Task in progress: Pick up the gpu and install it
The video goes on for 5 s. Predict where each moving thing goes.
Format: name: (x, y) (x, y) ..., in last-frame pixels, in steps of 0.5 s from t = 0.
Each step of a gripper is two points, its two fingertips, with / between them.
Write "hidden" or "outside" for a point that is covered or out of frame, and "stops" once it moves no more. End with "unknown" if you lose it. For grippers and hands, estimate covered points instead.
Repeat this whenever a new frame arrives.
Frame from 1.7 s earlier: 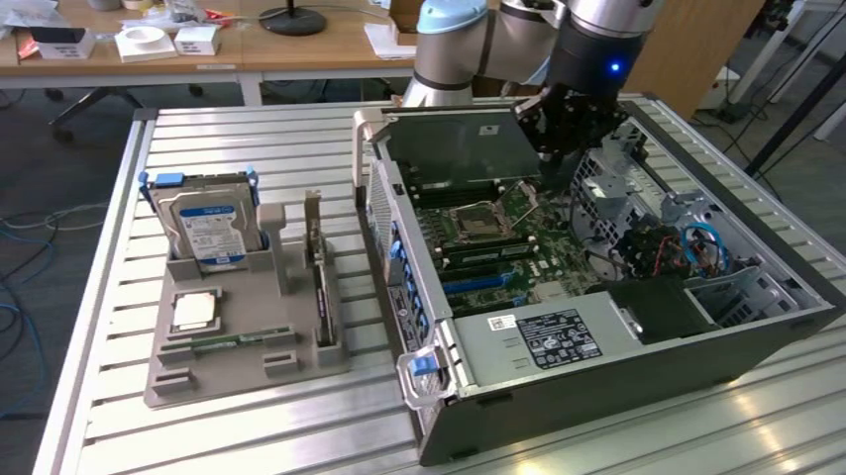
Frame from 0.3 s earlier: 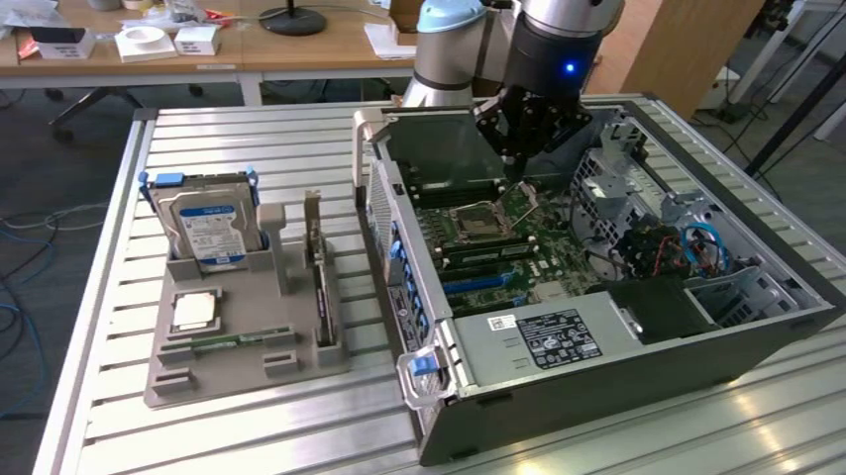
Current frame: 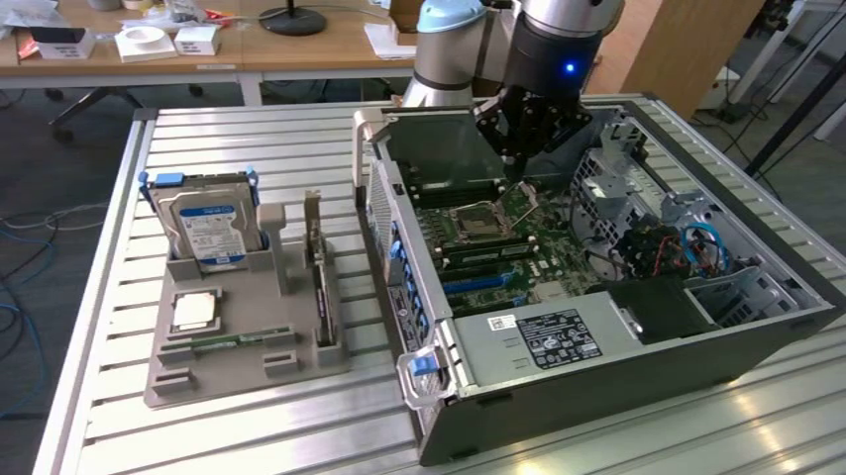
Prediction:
gripper: (511, 177)/(510, 177) (522, 175)/(521, 175) (539, 173)/(539, 173) (555, 172)/(555, 172) (563, 171)/(563, 171) (563, 172)/(563, 172) (569, 179)/(569, 179) (576, 188)/(576, 188) (583, 198)/(583, 198) (588, 206)/(588, 206) (589, 206)/(588, 206)

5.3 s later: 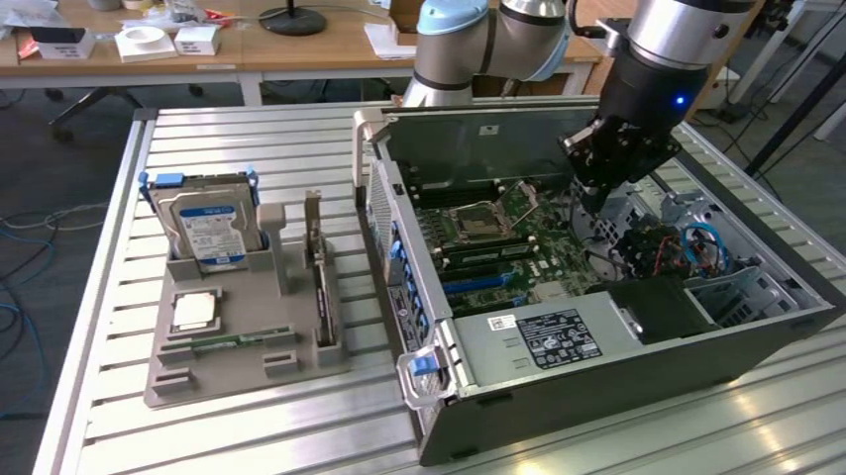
gripper: (589, 206)/(588, 206) (582, 199)/(582, 199) (572, 186)/(572, 186) (562, 173)/(562, 173) (554, 164)/(554, 164) (543, 151)/(543, 151) (542, 150)/(542, 150) (542, 150)/(542, 150) (532, 151)/(532, 151) (516, 152)/(516, 152) (501, 154)/(501, 154)

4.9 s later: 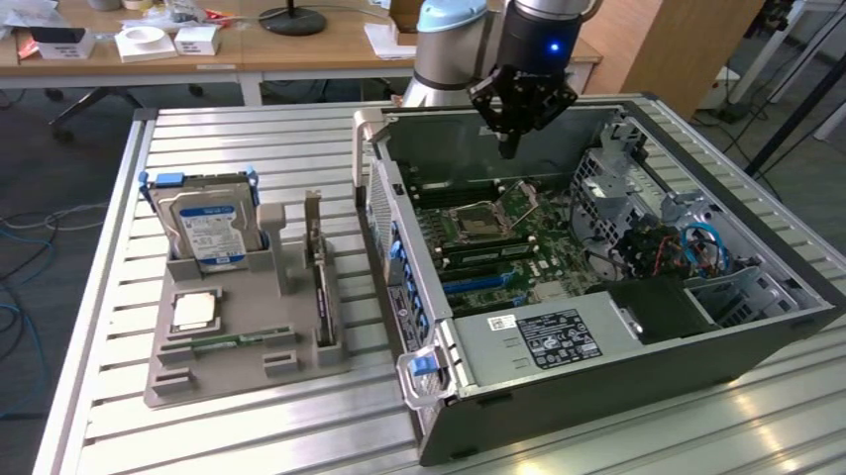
gripper: (504, 154)/(504, 154) (492, 158)/(492, 158) (494, 166)/(494, 166) (500, 175)/(500, 175) (506, 186)/(506, 186) (512, 193)/(512, 193) (523, 196)/(523, 196) (535, 196)/(535, 196) (549, 196)/(549, 196) (562, 196)/(562, 196) (565, 199)/(565, 199)

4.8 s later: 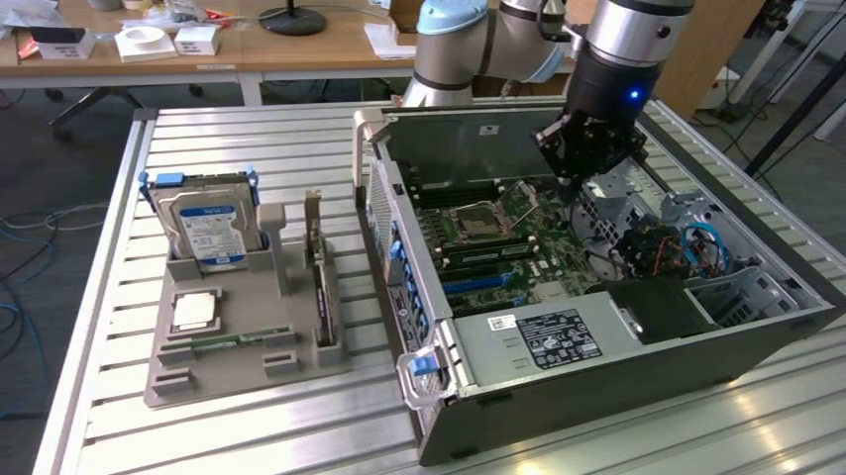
gripper: (564, 197)/(564, 197) (565, 200)/(565, 200) (565, 200)/(565, 200) (555, 200)/(555, 200) (537, 199)/(537, 199) (521, 199)/(521, 199) (516, 196)/(516, 196) (511, 187)/(511, 187) (511, 182)/(511, 182) (519, 180)/(519, 180) (525, 179)/(525, 179)

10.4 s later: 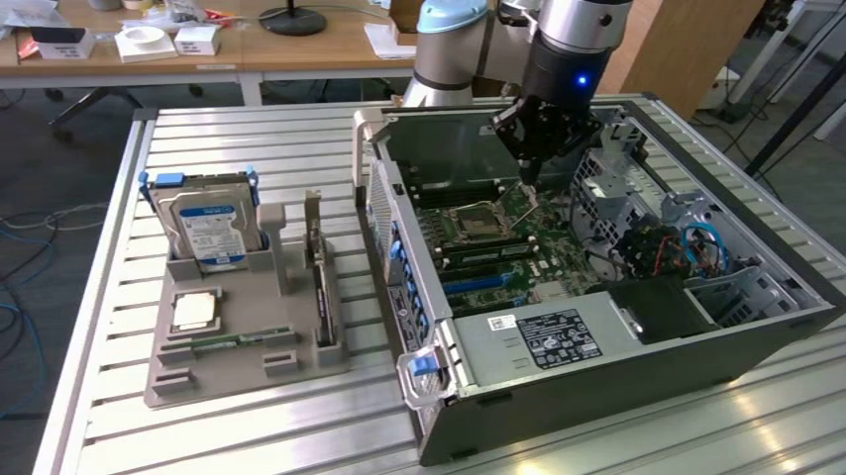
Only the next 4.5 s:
gripper: (526, 179)/(526, 179) (529, 183)/(529, 183) (535, 192)/(535, 192) (541, 202)/(541, 202) (547, 211)/(547, 211) (547, 211)/(547, 211) (534, 213)/(534, 213) (516, 215)/(516, 215) (508, 216)/(507, 216) (507, 216)/(507, 216)

